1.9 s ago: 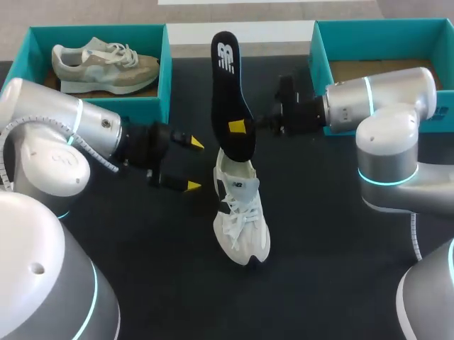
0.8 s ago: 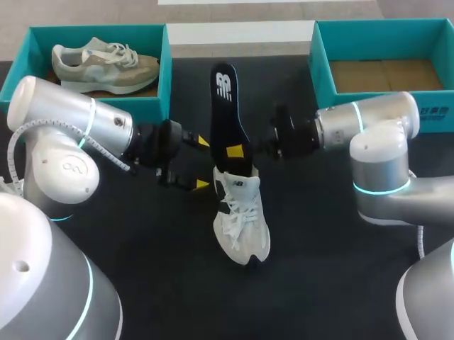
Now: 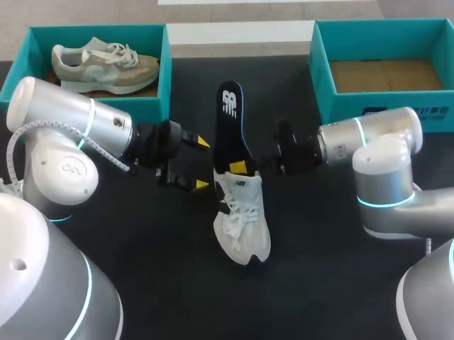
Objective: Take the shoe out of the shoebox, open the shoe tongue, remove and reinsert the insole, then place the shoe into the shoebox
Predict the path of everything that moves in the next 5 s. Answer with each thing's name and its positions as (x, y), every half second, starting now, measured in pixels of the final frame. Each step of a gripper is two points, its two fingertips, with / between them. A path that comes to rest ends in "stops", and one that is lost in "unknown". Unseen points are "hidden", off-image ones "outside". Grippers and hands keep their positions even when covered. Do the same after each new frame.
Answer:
black insole: (235, 143) (235, 141) (236, 148) (236, 156) (237, 162) (237, 165) (239, 177) (239, 180) (241, 188) (242, 191) (243, 193)
robot's right gripper: (231, 172)/(231, 172) (228, 165)/(228, 161) (229, 156)/(229, 156) (232, 179)/(232, 179) (232, 175)/(232, 172) (234, 159)/(234, 157) (234, 177)/(234, 176) (235, 166)/(235, 163) (233, 164)/(233, 164) (234, 174)/(234, 173) (232, 162)/(232, 159)

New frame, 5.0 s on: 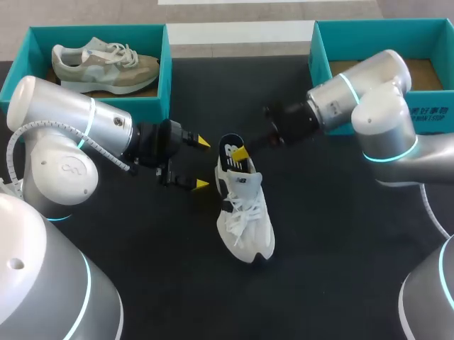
black insole: (243, 193) (245, 200) stops
robot's left gripper: (207, 153)/(206, 186) (207, 153)/(206, 186) (207, 153)/(206, 186) (207, 153)/(206, 186) (207, 153)/(206, 186) (207, 153)/(206, 186) (196, 139)/(193, 173) (178, 118)/(175, 153) (172, 113)/(169, 149) stops
robot's right gripper: (232, 162)/(232, 159) (232, 168)/(232, 168) (232, 172)/(233, 170) (231, 163)/(231, 160) (231, 142)/(233, 137) (247, 129)/(250, 127) (257, 137)/(257, 137) (248, 149)/(248, 149) (243, 151)/(243, 151) (241, 153)/(241, 153) (232, 164)/(232, 164)

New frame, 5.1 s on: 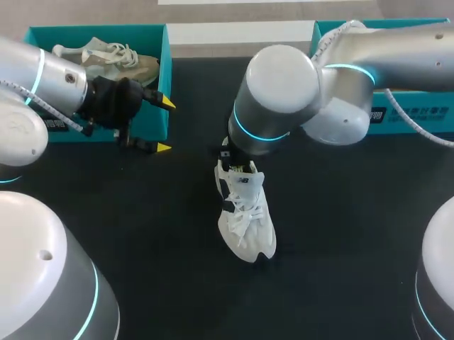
robot's right gripper: (234, 167)/(234, 167) (239, 174)/(239, 174) (235, 158)/(235, 158) (232, 169)/(232, 169) (233, 160)/(233, 160) (233, 171)/(233, 171) (237, 176)/(237, 176) (239, 181)/(239, 181) (238, 186)/(238, 186) (235, 188)/(245, 187) (224, 189)/(259, 183)

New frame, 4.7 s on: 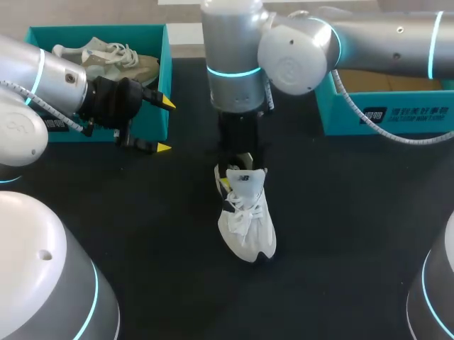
robot's right gripper: (231, 189)/(252, 185) (223, 189)/(259, 184) (226, 195)/(264, 190) (228, 194)/(266, 189) (242, 193)/(252, 192) (244, 182)/(255, 180) (252, 175)/(256, 174) (248, 171)/(253, 169) (242, 169)/(250, 167) (243, 183)/(248, 182) (249, 177)/(253, 176)

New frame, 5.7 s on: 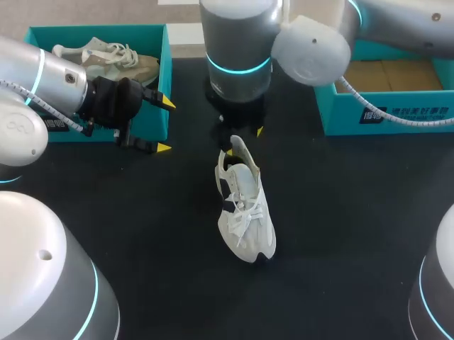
white sneaker: (245, 201) (245, 201) (245, 201) (245, 201) (245, 201) (245, 201) (248, 193) (270, 161) (292, 130) (306, 119) (324, 106)
robot's right gripper: (231, 154)/(252, 140) (235, 157)/(257, 129) (246, 148)/(251, 115) (239, 149)/(234, 129) (236, 151)/(233, 132) (236, 158)/(235, 142) (236, 152)/(236, 148) (236, 130)/(236, 126) (266, 83)/(266, 79) (281, 68)/(280, 64) (296, 59)/(295, 55)

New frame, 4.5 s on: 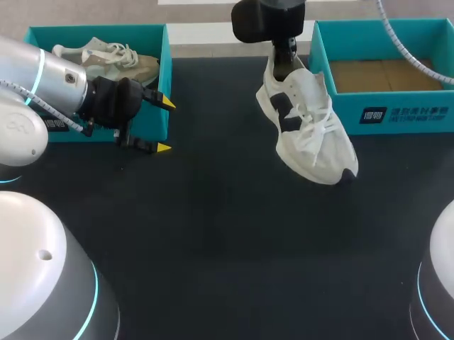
white sneaker: (306, 119) (324, 106) (378, 80) (400, 75) (434, 68) (453, 63) (453, 65) (444, 62) (433, 57) (424, 49) (416, 43)
robot's right gripper: (281, 68)/(280, 64) (296, 59)/(295, 55) (350, 37)/(349, 33) (362, 36)/(361, 33) (402, 26)/(401, 23) (450, 25)/(450, 22) outside outside outside outside outside

